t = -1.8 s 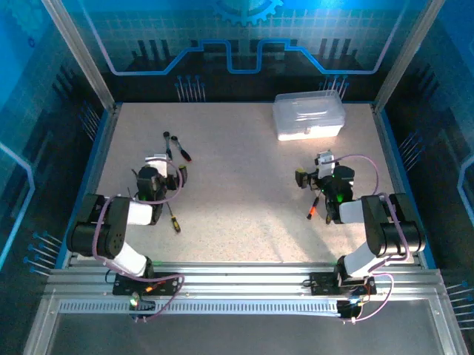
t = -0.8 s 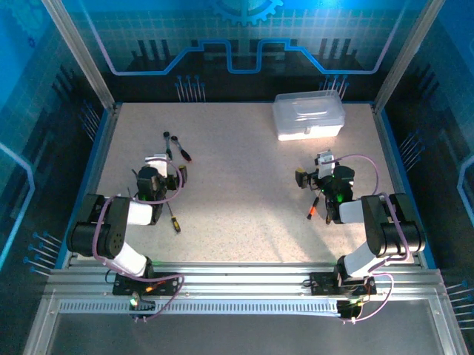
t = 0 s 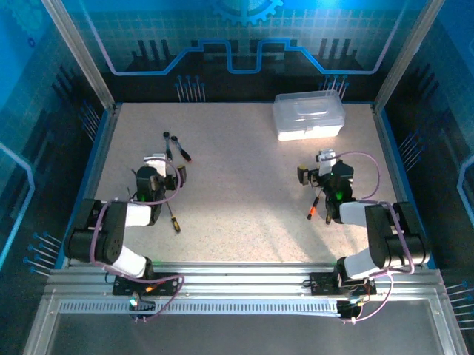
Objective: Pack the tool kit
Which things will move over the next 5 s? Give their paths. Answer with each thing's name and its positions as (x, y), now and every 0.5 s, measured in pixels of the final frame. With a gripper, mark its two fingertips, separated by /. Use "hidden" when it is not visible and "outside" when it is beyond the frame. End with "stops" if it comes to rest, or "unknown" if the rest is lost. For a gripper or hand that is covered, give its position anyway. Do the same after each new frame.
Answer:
robot's left gripper: (155, 165)/(180, 166) (147, 142)/(175, 141) (154, 164)/(170, 153) (161, 175)/(174, 161) (168, 184)/(181, 169) (169, 190)/(182, 174) stops
robot's right gripper: (303, 165)/(327, 160) (312, 134)/(338, 137) (320, 152)/(339, 165) (324, 129)/(338, 147) (320, 111)/(331, 130) (312, 111)/(323, 128) (310, 112)/(321, 128) (311, 111)/(319, 131) (311, 108)/(318, 128) (309, 104)/(314, 125) (311, 102)/(316, 124)

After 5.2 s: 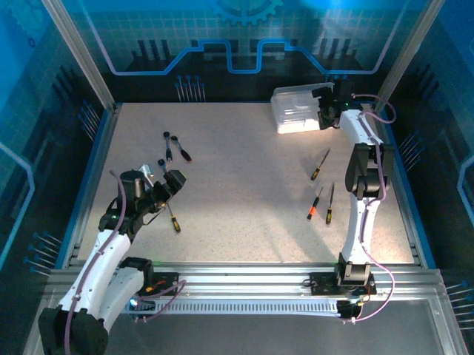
clear plastic toolbox: (306, 108) (306, 108) (295, 113) (267, 135) (253, 176) (250, 183) (250, 183) stops
robot's left gripper: (168, 193)/(183, 177) (168, 193)/(183, 178) (168, 192)/(183, 176) (168, 185)/(183, 171) (196, 175)/(215, 168) (226, 167)/(250, 169) (230, 170)/(254, 176) (231, 172)/(250, 176) (227, 172)/(245, 174) stops
robot's right gripper: (314, 97)/(319, 120) (312, 105)/(318, 124) (304, 109)/(312, 125) (278, 128)/(291, 137) (262, 166)/(278, 165) (279, 166)/(300, 168) (287, 184)/(301, 189) (282, 183)/(293, 189) (274, 180)/(279, 188) (270, 180)/(273, 188) (269, 176)/(271, 185)

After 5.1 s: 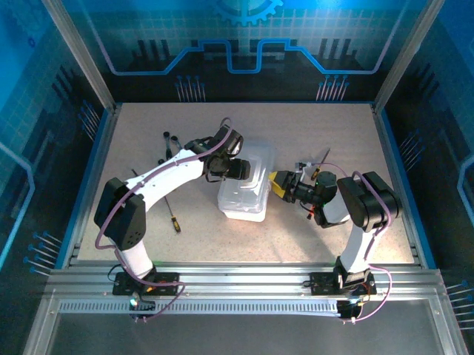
robot's left gripper: (227, 172)/(244, 174) (227, 172)/(244, 174) (227, 172)/(244, 174) (227, 170)/(244, 173) (228, 168)/(245, 171) (229, 169)/(246, 171) (235, 173)/(251, 173) (233, 177)/(248, 173) (224, 170)/(243, 166) (205, 178)/(223, 171) (205, 175)/(221, 170)
robot's right gripper: (269, 176)/(271, 185) (268, 177)/(269, 185) (269, 176)/(270, 185) (275, 173)/(276, 181) (285, 173)/(286, 181) (287, 173)/(291, 178) (285, 174)/(292, 180) (270, 170)/(277, 175) (263, 164)/(270, 169) (250, 159)/(257, 163) (235, 159)/(243, 162)

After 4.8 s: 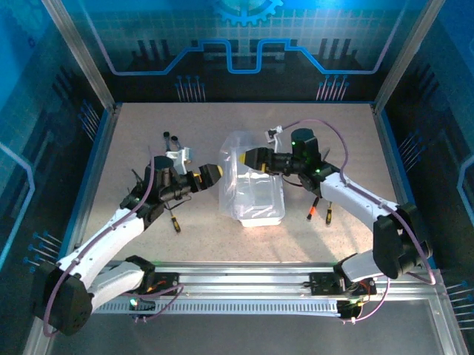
robot's left gripper: (204, 176)/(221, 170) (206, 176)/(222, 171) (206, 178)/(222, 173) (206, 176)/(222, 170) (202, 172)/(222, 165) (208, 154)/(236, 153) (211, 162)/(238, 164) (210, 171)/(229, 172) (185, 181)/(203, 176) (175, 186)/(197, 175) (154, 175)/(176, 159)
robot's right gripper: (241, 159)/(249, 162) (228, 160)/(236, 162) (225, 156)/(232, 160) (227, 151)/(232, 157) (249, 148)/(258, 152) (286, 173)/(302, 177) (284, 185)/(298, 189) (278, 191)/(288, 194) (286, 189)/(291, 191) (286, 190)/(296, 192) (289, 170)/(310, 176)

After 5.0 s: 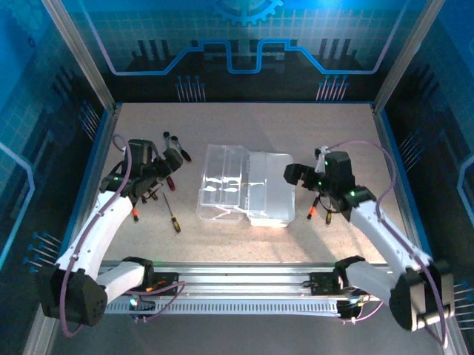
ratchet with red and black handle: (167, 176) (167, 176) (167, 176) (167, 176) (167, 178) (166, 180) (174, 174) (182, 168) (195, 167) (209, 166) (223, 165)
robot's left gripper: (154, 174)/(176, 159) (160, 174)/(172, 165) (160, 177)/(170, 171) (159, 175)/(166, 171) (162, 175)/(165, 174) (164, 178)/(165, 177) (165, 173)/(165, 172) (180, 164)/(180, 164) (197, 153)/(197, 153) (219, 155)/(219, 155) (220, 156)/(224, 153)
robot's right gripper: (288, 170)/(310, 175) (304, 177)/(314, 180) (301, 181)/(313, 182) (301, 183)/(312, 185) (301, 184)/(312, 185) (300, 183)/(310, 185) (285, 186)/(297, 185) (276, 183)/(288, 182) (256, 183)/(269, 179) (220, 175)/(232, 170) (222, 172)/(225, 171)

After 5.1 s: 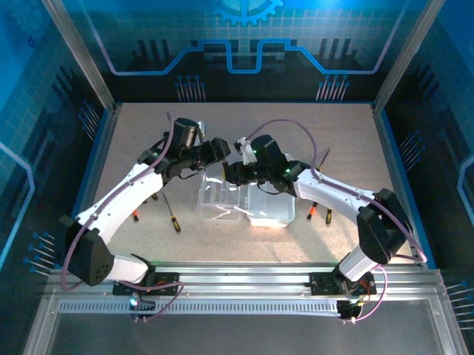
ratchet with red and black handle: (226, 165) (244, 173) (263, 180) (270, 182) (265, 187) (261, 191) stops
ratchet with green and black handle: (168, 147) (168, 147) (168, 147) (168, 147) (168, 147) (168, 147) (168, 147) (168, 149) (167, 153) (167, 158) (167, 166)
robot's left gripper: (214, 157)/(228, 150) (170, 172)/(194, 164) (169, 194)/(192, 185) (170, 196)/(193, 187) (170, 196)/(193, 187) (172, 195)/(191, 186) (153, 167)/(175, 153) (163, 139)/(174, 134) (165, 151)/(172, 149) (166, 165)/(168, 164) (161, 156)/(171, 151)
robot's right gripper: (224, 174)/(227, 173) (272, 175)/(275, 175) (277, 198)/(280, 199) (267, 193)/(270, 193) (262, 194)/(270, 196) (272, 184)/(273, 184) (273, 162)/(287, 162) (275, 181)/(282, 181) (273, 178)/(279, 177) stops

